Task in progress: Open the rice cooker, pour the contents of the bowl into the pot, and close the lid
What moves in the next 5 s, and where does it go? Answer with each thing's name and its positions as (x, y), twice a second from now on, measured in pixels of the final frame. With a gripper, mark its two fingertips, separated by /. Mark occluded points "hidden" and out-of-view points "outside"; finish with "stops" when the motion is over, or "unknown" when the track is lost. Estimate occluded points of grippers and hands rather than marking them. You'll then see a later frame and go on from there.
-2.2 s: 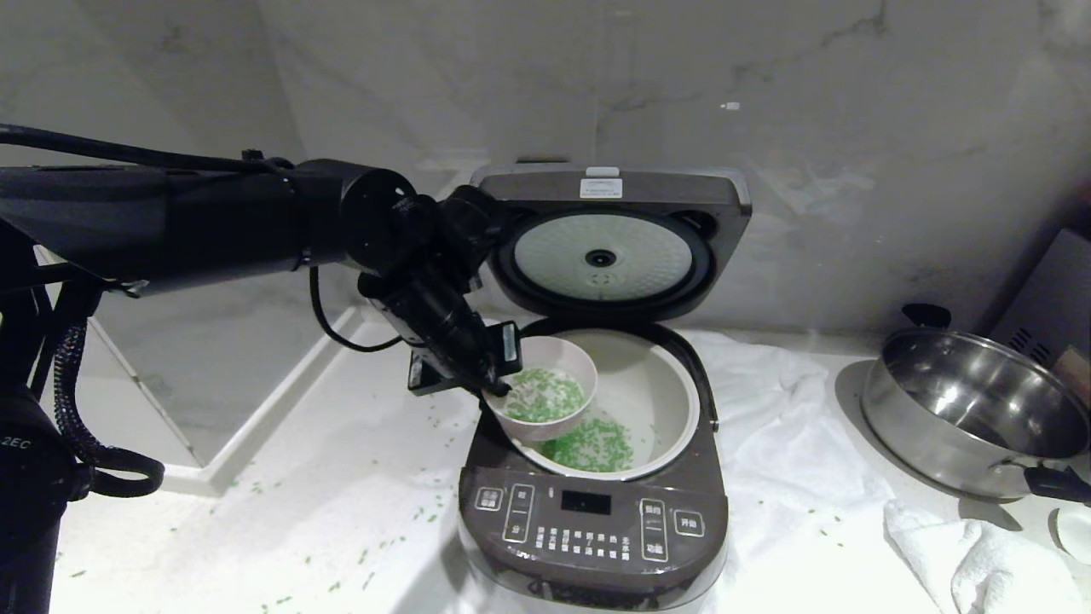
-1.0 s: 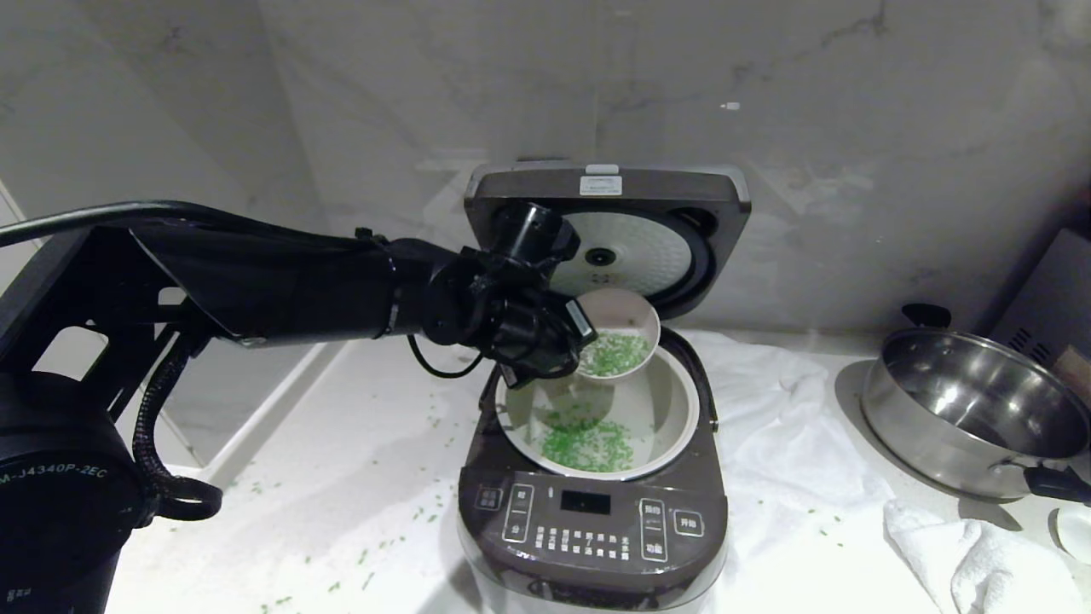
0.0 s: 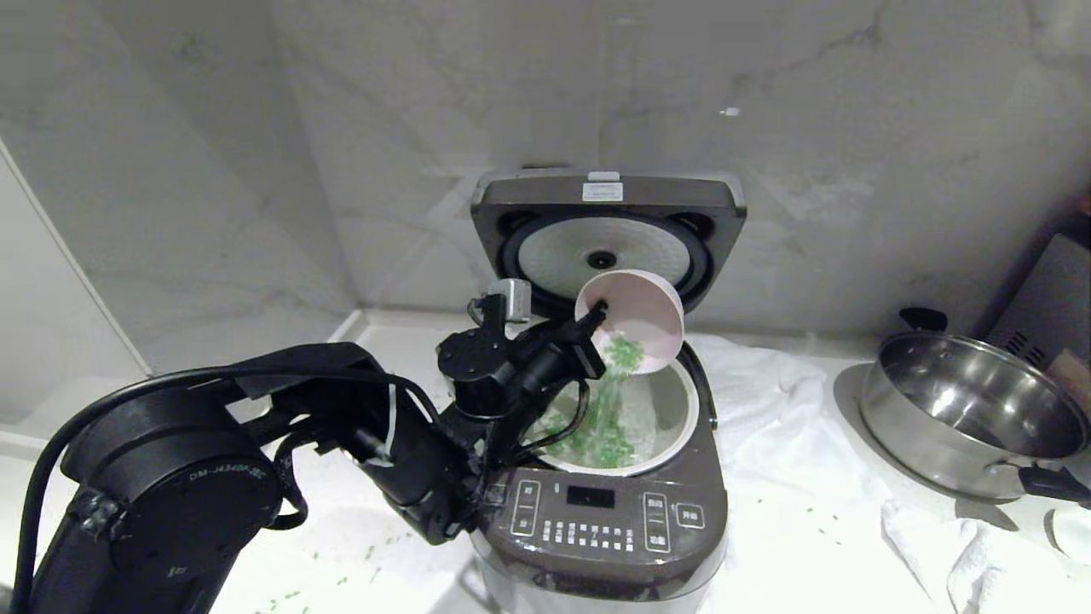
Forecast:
pink bowl: (629, 322) (641, 321) (634, 326) (617, 350) (588, 324) (543, 316) (436, 353) (312, 441) (258, 562) (270, 558) (291, 528)
green and white grains: (609, 392) (595, 428) (597, 431) (596, 437) (590, 438) stops
robot's left gripper: (602, 327)/(605, 327) (609, 331)/(612, 331) (605, 335)/(608, 335) (595, 343)/(598, 344) (572, 281)/(574, 281) (515, 306)/(517, 306) (419, 320)/(422, 320) (277, 443)/(280, 442) (210, 569)/(214, 568) (227, 587)/(232, 585) (260, 546)/(264, 544)

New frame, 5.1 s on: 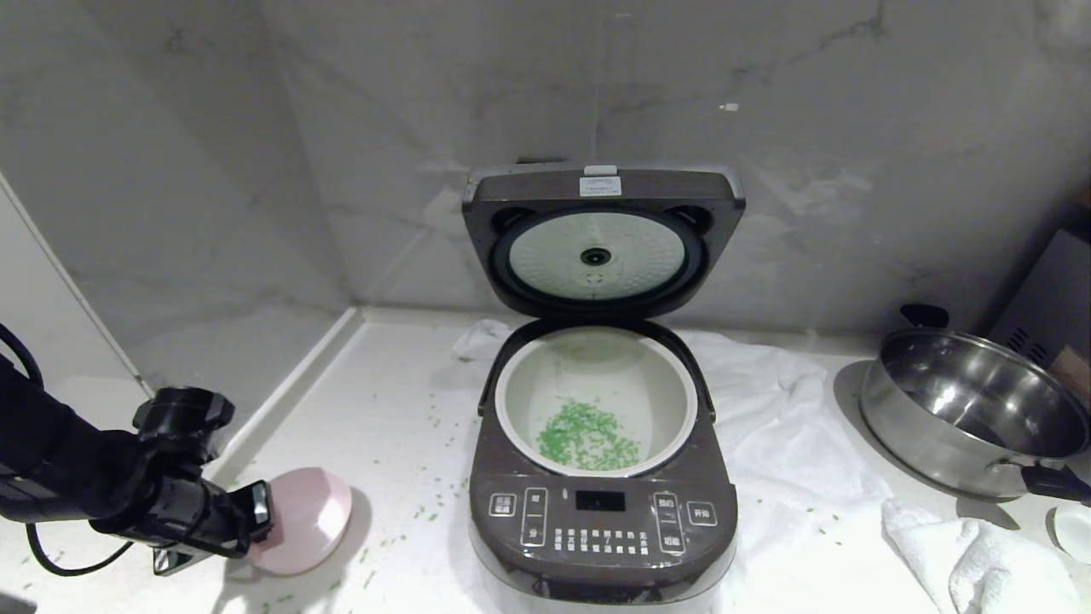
pink bowl: (297, 520) (274, 510) stops
robot's left gripper: (261, 538)/(264, 536) (237, 533)/(242, 530) (207, 536)/(261, 506) (174, 518)/(252, 475) (169, 471)/(257, 426) (199, 465)/(279, 443) (209, 442)/(269, 491) (167, 360)/(200, 446) (164, 209)/(211, 227) (256, 60)/(351, 22) (377, 67)/(485, 32)

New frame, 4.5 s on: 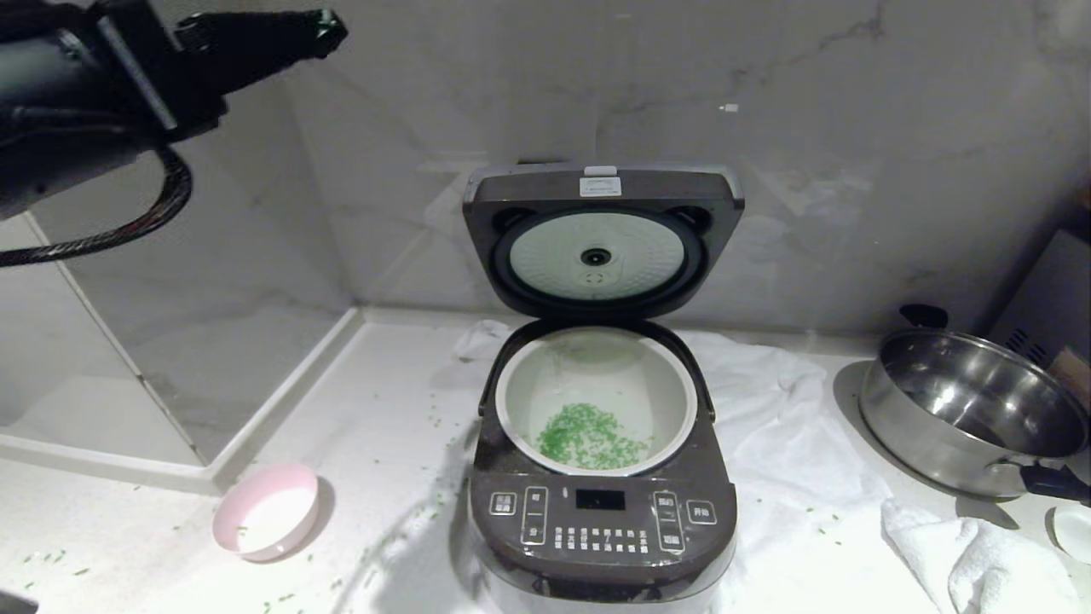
rice cooker lid: (602, 242) (602, 242) (602, 242) (602, 242) (602, 242) (602, 256) (602, 279) (602, 313) (602, 348) (600, 374) (599, 386)
robot's left gripper: (248, 65)/(340, 29) (371, 61)/(479, 24) (420, 72)/(474, 57) (475, 47)/(478, 46) (549, 129)/(553, 129) (573, 176)/(576, 176) (570, 223)/(574, 223) (582, 286)/(586, 287) (566, 343)/(570, 344) (544, 391)/(548, 391) (536, 427)/(539, 428)
robot's right gripper: outside outside outside outside outside outside (1017, 99)/(1018, 100) (744, 207)/(745, 207) (671, 305)/(672, 305) (670, 358)/(671, 359) (662, 398)/(663, 399)

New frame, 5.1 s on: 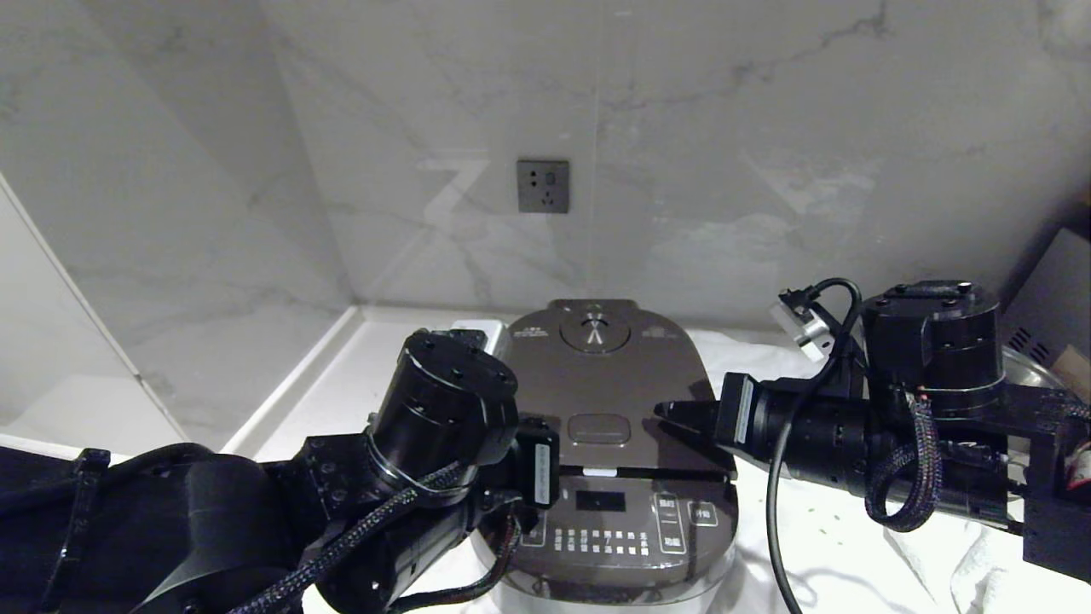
robot's left gripper: (538, 432)/(541, 432) (538, 447)/(541, 448) (543, 424)/(546, 424) (536, 394)/(539, 394) (440, 395)/(443, 395) (86, 389)/(90, 389) outside outside outside outside outside
robot's right gripper: (662, 414)/(663, 415) (662, 442)/(664, 443) (666, 418)/(667, 419) (678, 400)/(679, 401) (706, 400)/(707, 400) (719, 426)/(720, 426) (727, 437)/(728, 437) (733, 480)/(734, 480) (740, 521)/(741, 521) (726, 509)/(727, 509) (701, 485)/(702, 486)

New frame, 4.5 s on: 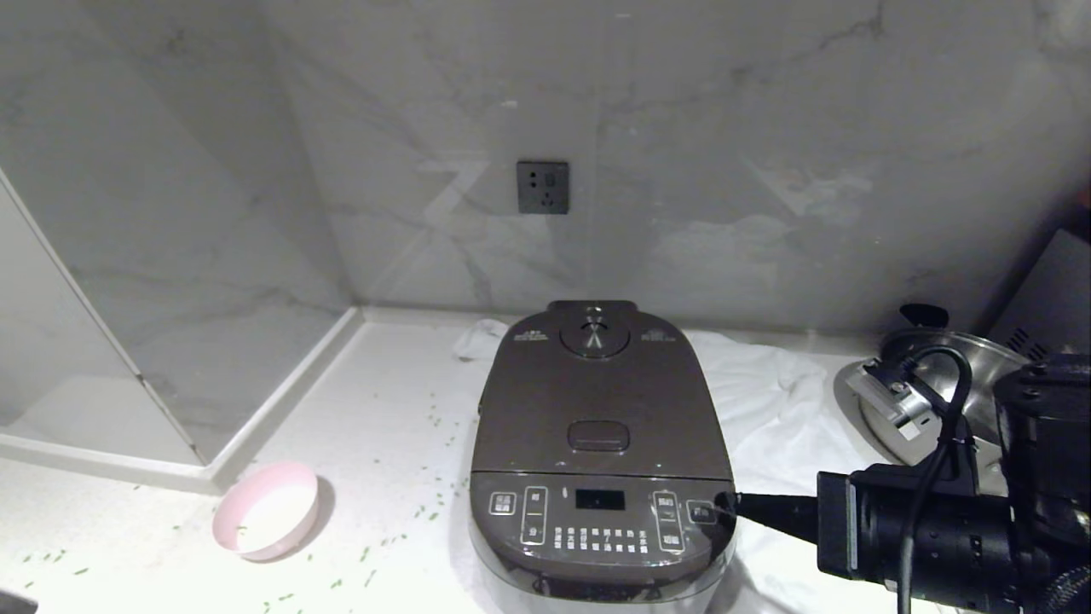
robot's right gripper: (723, 504)/(724, 504) (701, 488)/(702, 488) (702, 502)/(703, 502) (698, 512)/(699, 513) (698, 524)/(699, 524) (708, 486)/(709, 487) (827, 435)/(827, 436) (1089, 412)/(1089, 412) outside outside outside

